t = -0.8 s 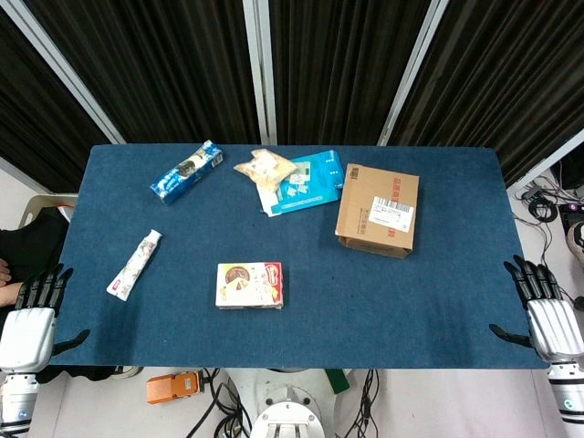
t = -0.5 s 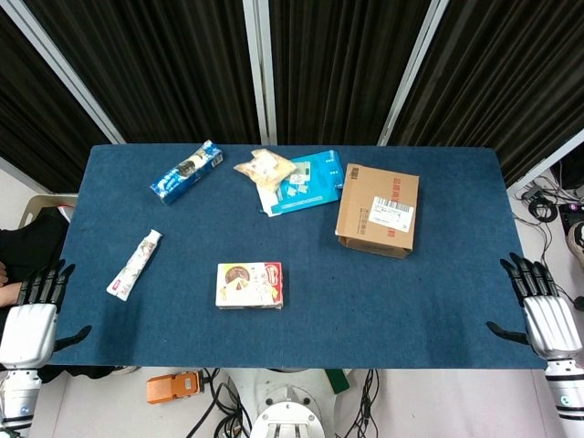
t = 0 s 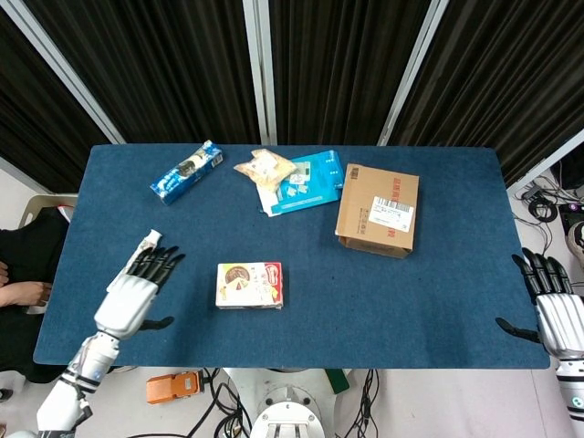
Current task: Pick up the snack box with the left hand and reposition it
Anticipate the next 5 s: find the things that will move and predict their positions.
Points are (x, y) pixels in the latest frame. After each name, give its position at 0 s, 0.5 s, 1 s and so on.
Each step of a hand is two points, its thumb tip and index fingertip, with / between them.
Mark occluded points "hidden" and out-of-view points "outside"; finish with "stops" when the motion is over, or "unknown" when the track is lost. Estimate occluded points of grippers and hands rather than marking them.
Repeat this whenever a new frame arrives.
red and cream snack box: (249, 286) (249, 286) (249, 286) (249, 286) (249, 286) (253, 281) (269, 260) (277, 249) (271, 249) (267, 249) (262, 250)
left robot hand: (172, 318)/(183, 255) (241, 320)/(267, 263) (273, 309)/(295, 253) (269, 311)/(287, 254) (269, 309)/(285, 258) (272, 302)/(287, 255) (284, 280)/(295, 231) (289, 264)/(286, 214) (278, 266)/(274, 213) (276, 271)/(270, 211) (268, 275)/(268, 213)
right robot hand: (496, 319)/(513, 255) (497, 320)/(513, 256) (499, 320)/(516, 257) (501, 321)/(516, 258) (502, 322)/(519, 259) (503, 323)/(521, 260) stops

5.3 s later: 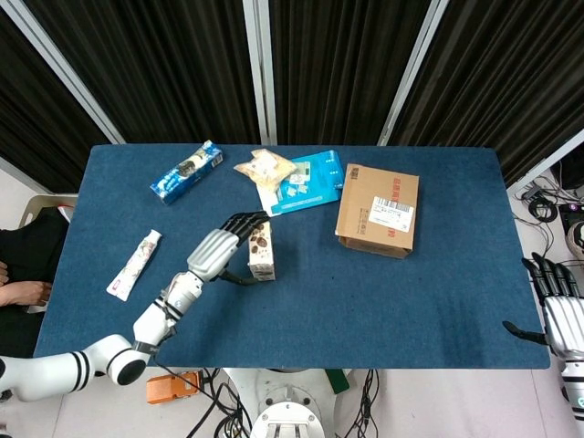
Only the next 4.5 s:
red and cream snack box: (261, 250) (261, 250) (261, 250) (261, 250) (269, 247) (283, 246) (290, 257) (284, 258) stops
left robot hand: (258, 280)/(269, 217) (260, 280)/(268, 216) (267, 272)/(270, 210) (266, 268)/(267, 208) (270, 264)/(272, 209) (279, 261)/(282, 213) (281, 271)/(285, 226) (267, 276)/(272, 226) (237, 273)/(245, 216) (174, 263)/(174, 202)

